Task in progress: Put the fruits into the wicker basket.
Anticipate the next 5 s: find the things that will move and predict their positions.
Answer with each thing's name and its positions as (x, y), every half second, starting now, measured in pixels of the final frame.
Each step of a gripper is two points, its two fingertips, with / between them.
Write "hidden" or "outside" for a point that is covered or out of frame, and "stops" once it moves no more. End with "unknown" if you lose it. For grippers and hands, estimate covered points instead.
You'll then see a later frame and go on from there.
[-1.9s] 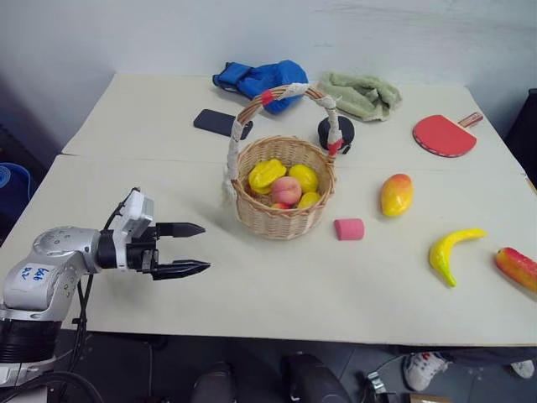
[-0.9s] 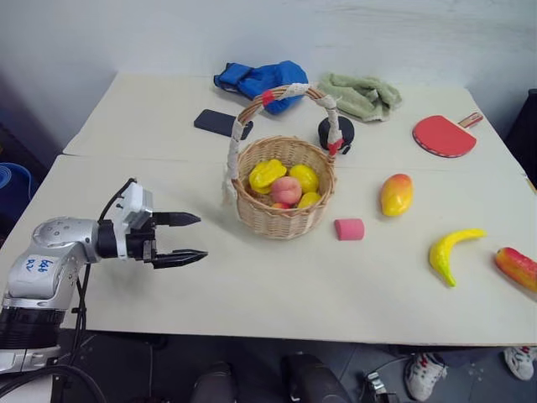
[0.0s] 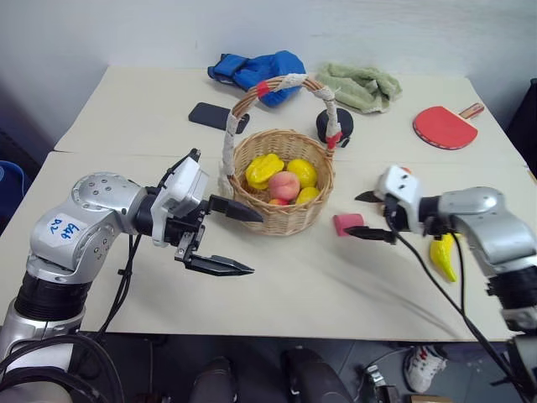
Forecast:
pink foam block: (348, 224) (333, 214) (330, 218) (330, 211) (330, 202) (330, 197) (330, 192) (331, 187) (380, 170) hidden hidden
yellow banana: (447, 246) (440, 241) (439, 239) (439, 239) (439, 239) (439, 239) (439, 239) (439, 239) (447, 246) (439, 238) (439, 239)
elongated red-yellow mango: (520, 264) (515, 258) (514, 257) (514, 257) (514, 257) (514, 257) (514, 257) (514, 257) (524, 264) (514, 255) (514, 261)
wicker basket with fruit: (279, 169) (275, 168) (274, 168) (273, 167) (272, 166) (271, 165) (271, 164) (270, 164) (280, 164) (269, 165) (270, 166)
left gripper: (263, 220)/(255, 271) (267, 214)/(259, 266) (274, 211)/(264, 263) (274, 208)/(266, 260) (274, 207)/(266, 257) (273, 204)/(265, 253) (272, 201)/(264, 250) (271, 198)/(263, 247) (288, 200)/(280, 252) (300, 206)/(296, 258) (297, 202)/(292, 253)
right gripper: (354, 198)/(343, 230) (348, 216)/(341, 231) (366, 210)/(362, 217) (346, 208)/(337, 217) (332, 206)/(320, 214) (333, 199)/(318, 208) (333, 193)/(317, 201) (335, 187)/(316, 196) (379, 175)/(367, 179) outside outside

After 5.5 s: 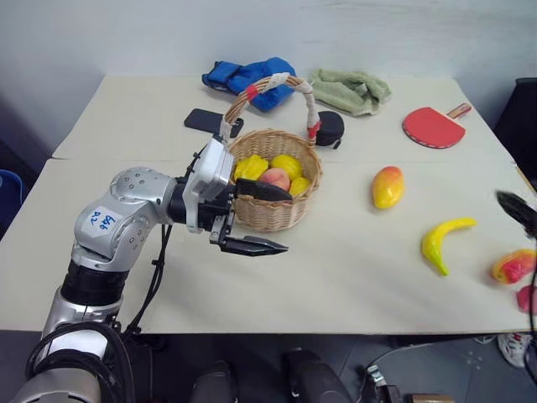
pink foam block: (530, 299) hidden (534, 292) (535, 291) (535, 294) (535, 294) hidden hidden hidden hidden (524, 282)
yellow-orange mango: (388, 187) (391, 185) (389, 182) (370, 165) (315, 157) (291, 166) (285, 168) (286, 168) (285, 164) (281, 158) (278, 152)
yellow banana: (439, 240) (443, 242) (443, 241) (441, 240) (443, 239) (447, 241) (439, 238) (439, 237) (403, 216) (339, 182) (275, 148)
elongated red-yellow mango: (515, 266) (521, 269) (522, 269) (520, 268) (521, 270) (525, 272) (516, 266) (516, 264) (516, 263) (514, 261) (511, 259)
wicker basket with fruit: (270, 167) (274, 163) (274, 161) (271, 160) (272, 160) (276, 160) (268, 159) (268, 159) (265, 156) (259, 151) (252, 146)
left gripper: (293, 198)/(289, 249) (292, 174)/(293, 224) (289, 160)/(294, 209) (266, 153)/(274, 200) (242, 142)/(254, 186) (252, 142)/(264, 188) (292, 159)/(296, 209) (305, 163)/(308, 215) (287, 157)/(292, 209) (257, 148)/(265, 198) (228, 139)/(239, 188)
right gripper: (503, 195)/(496, 193) (439, 168)/(414, 171) (402, 172)/(378, 176) (372, 160)/(347, 167) (314, 153)/(292, 161) (318, 118)/(302, 126) (425, 174)/(406, 174) (446, 219)/(423, 219) (401, 212)/(388, 212) (335, 180)/(323, 183) (270, 147)/(259, 153)

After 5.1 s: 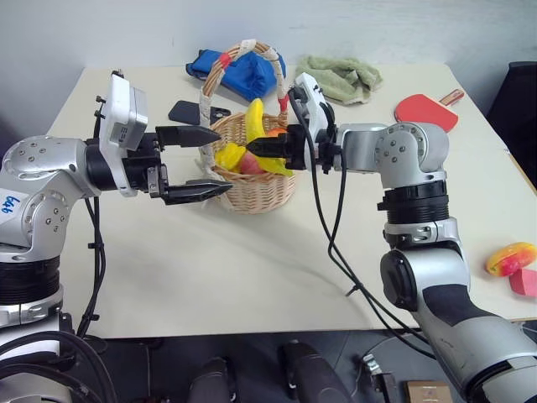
yellow-orange mango: (277, 151) (275, 158) (288, 157) (286, 157) (287, 157) (285, 157) (280, 156) (280, 156) (276, 156) (275, 156) (272, 156)
yellow banana: (262, 141) (232, 151) (245, 152) (245, 152) (246, 152) (244, 152) (238, 153) (239, 152) (239, 151) stops
elongated red-yellow mango: (511, 259) (509, 258) (518, 265) (518, 265) (518, 266) (485, 241) (410, 186) (312, 149) (258, 145) (246, 161) (244, 161)
wicker basket with fruit: (251, 145) (250, 149) (263, 148) (263, 148) (264, 148) (261, 148) (256, 148) (256, 149) (253, 149) (250, 149) (247, 149)
left gripper: (222, 137)/(233, 186) (235, 134)/(246, 184) (296, 154)/(296, 209) (332, 171)/(326, 226) (334, 172)/(329, 227) (320, 164)/(318, 218) (289, 148)/(292, 200) (247, 126)/(256, 174) (225, 116)/(239, 163) (237, 115)/(253, 163) (239, 106)/(256, 154)
right gripper: (257, 141)/(246, 147) (232, 117)/(224, 121) (392, 156)/(380, 159) (535, 231)/(529, 227) (530, 245)/(513, 246) (489, 228)/(470, 239) (413, 182)/(397, 189) (314, 149)/(301, 154) (274, 121)/(256, 128) (292, 91)/(264, 104) (293, 90)/(268, 99)

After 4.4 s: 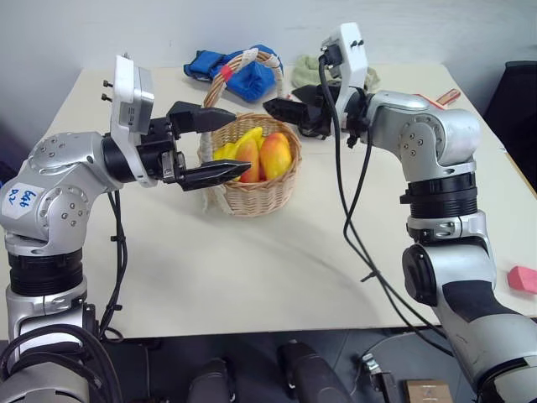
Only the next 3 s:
pink foam block: (523, 280) (521, 278) (521, 279) (523, 280) hidden (532, 289) (535, 294)
yellow-orange mango: (275, 156) (272, 156) (271, 154) (299, 156) (382, 166) (450, 191) (466, 203)
yellow banana: (239, 148) (236, 149) (236, 149) (263, 152) (343, 164) (407, 182) (421, 189)
elongated red-yellow mango: (247, 160) (244, 161) (243, 160) (287, 169) (365, 181) (428, 203) (442, 215)
wicker basket with fruit: (250, 149) (248, 149) (247, 148) (271, 155) (354, 164) (421, 184) (438, 194)
left gripper: (237, 117)/(252, 165) (240, 107)/(257, 155) (234, 102)/(253, 150) (247, 107)/(263, 157) (289, 124)/(297, 178) (327, 132)/(326, 191) (331, 138)/(328, 194)
right gripper: (291, 92)/(263, 105) (296, 91)/(268, 101) (281, 89)/(268, 92) (303, 92)/(295, 97) (397, 101)/(388, 105) (479, 131)/(471, 138) (522, 154)/(509, 158)

